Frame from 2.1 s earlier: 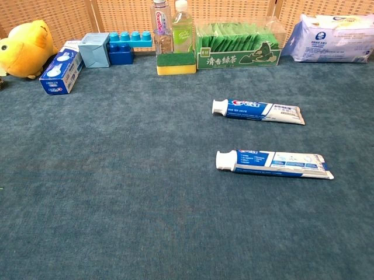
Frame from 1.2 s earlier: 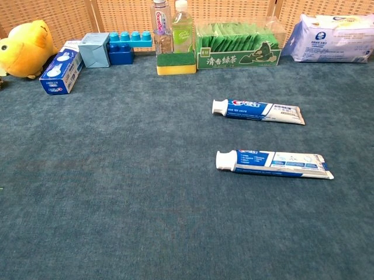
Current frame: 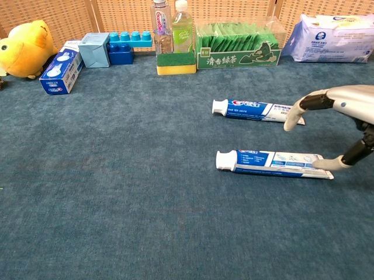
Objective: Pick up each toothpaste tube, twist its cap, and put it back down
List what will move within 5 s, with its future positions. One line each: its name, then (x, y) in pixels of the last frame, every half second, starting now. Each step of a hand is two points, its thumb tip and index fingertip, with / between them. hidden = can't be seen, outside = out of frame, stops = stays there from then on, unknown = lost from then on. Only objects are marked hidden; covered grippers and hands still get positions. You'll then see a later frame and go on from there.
blue and white toothpaste tube: (273, 164) (273, 164) (273, 164) (271, 164) (267, 163) (269, 159) (277, 146) (284, 129) (278, 123) (267, 119) (259, 121)
left robot hand: outside outside outside outside outside outside outside (24, 101)/(55, 60) (104, 101)/(134, 71) (170, 107)/(196, 81) (189, 111)/(212, 89)
right robot hand: (314, 164)/(288, 128) (313, 171)/(290, 137) (304, 178)/(284, 147) (294, 178)/(278, 151) (286, 174)/(274, 151) (285, 168)/(276, 146) (295, 156)/(286, 133) (305, 140)/(294, 115) (298, 134)/(288, 109) (289, 130)/(277, 105) (279, 132)/(268, 106)

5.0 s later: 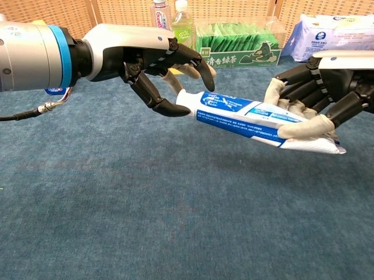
blue and white toothpaste tube: (259, 121) (266, 117) (269, 108) (269, 105) (268, 106) (270, 108) (273, 108) (273, 103) (278, 99) (283, 89) (285, 86)
left robot hand: (189, 111)/(212, 89) (188, 109)/(210, 89) (188, 108)/(208, 84) (191, 104)/(210, 79) (195, 100)/(213, 75) (193, 99)/(208, 79) (189, 100)/(204, 82) (191, 96)/(203, 76) (192, 96)/(201, 77) (187, 91)/(191, 77) (181, 84)/(188, 70)
right robot hand: (279, 132)/(268, 106) (284, 125)/(273, 100) (288, 115)/(278, 91) (288, 113)/(278, 89) (289, 117)/(279, 92) (291, 118)/(281, 94) (291, 115)/(282, 93) (292, 108)/(282, 87) (295, 100)/(286, 82) (298, 85)/(290, 73) (299, 80)/(291, 70)

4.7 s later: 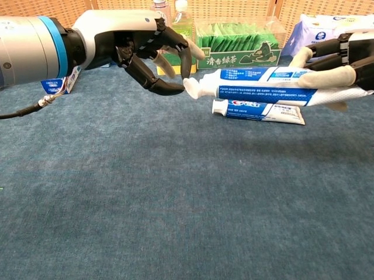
blue and white toothpaste tube: (285, 86) (284, 86) (281, 86) (285, 76) (286, 71) (292, 67) (299, 71) (309, 110) (320, 144) (311, 165) (307, 163)
left robot hand: (183, 89)/(185, 78) (181, 80)/(190, 65) (184, 79)/(200, 61) (186, 90)/(202, 72) (183, 95)/(198, 77) (185, 101)/(200, 83) (176, 96)/(192, 78) (112, 57)/(131, 33) (24, 54)/(43, 31) (0, 61)/(10, 37) outside
right robot hand: (299, 81)/(292, 70) (299, 80)/(291, 69) (296, 78)/(289, 67) (300, 69)/(293, 60) (305, 59)/(298, 52) (306, 55)/(301, 48) (309, 60)/(306, 52) (320, 101)/(314, 88) (332, 131)/(323, 121) (348, 114)/(324, 116) (337, 109)/(315, 90)

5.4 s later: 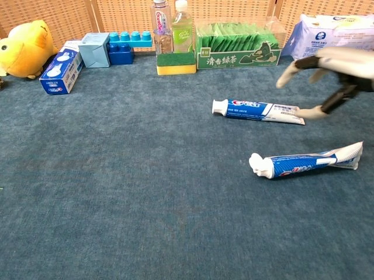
blue and white toothpaste tube: (258, 111) (258, 111) (258, 111) (258, 111) (258, 110) (258, 109) (259, 107) (276, 103) (286, 108) (275, 112) (260, 115)
left robot hand: outside outside outside outside outside outside outside (0, 65)/(9, 39) (71, 71)/(94, 43) (146, 87)/(165, 65) (178, 91)/(194, 72)
right robot hand: (296, 113)/(279, 86) (274, 116)/(262, 91) (270, 116)/(262, 92) (269, 114)/(262, 94) (267, 114)/(259, 97) (262, 114)/(257, 98) (257, 110)/(256, 96) (271, 104)/(272, 89) (282, 110)/(283, 92) (272, 114)/(273, 94) (257, 121)/(257, 99)

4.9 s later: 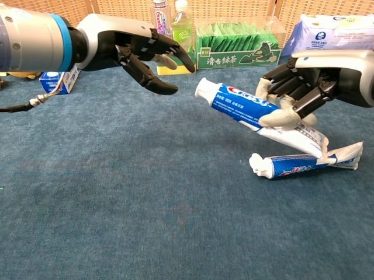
blue and white toothpaste tube: (262, 116) (251, 114) (248, 118) (248, 117) (249, 115) (249, 111) (257, 108) (260, 111) (280, 107) (299, 101) (299, 107)
left robot hand: (176, 89)/(193, 71) (182, 97)/(199, 78) (188, 93)/(202, 80) (189, 92)/(201, 81) (186, 92)/(195, 79) (182, 92)/(190, 80) (174, 89)/(182, 85) (170, 75)/(181, 71) (112, 51)/(135, 35) outside outside
right robot hand: (260, 121)/(259, 99) (247, 118)/(248, 97) (245, 122)/(246, 100) (245, 121)/(246, 99) (246, 119)/(248, 98) (248, 114)/(252, 96) (255, 110)/(261, 94) (255, 112)/(262, 96) (274, 108)/(280, 92) (294, 102)/(299, 86) (320, 90)/(320, 70)

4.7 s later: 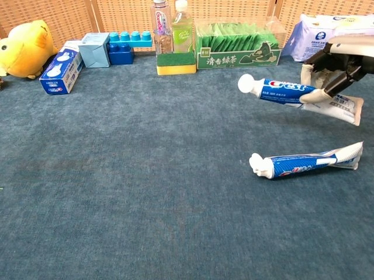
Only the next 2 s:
blue and white toothpaste tube: (304, 98) (295, 113) (289, 123) stops
right robot hand: (300, 100)/(306, 85) (334, 83)/(329, 60) (354, 73)/(344, 45) outside outside

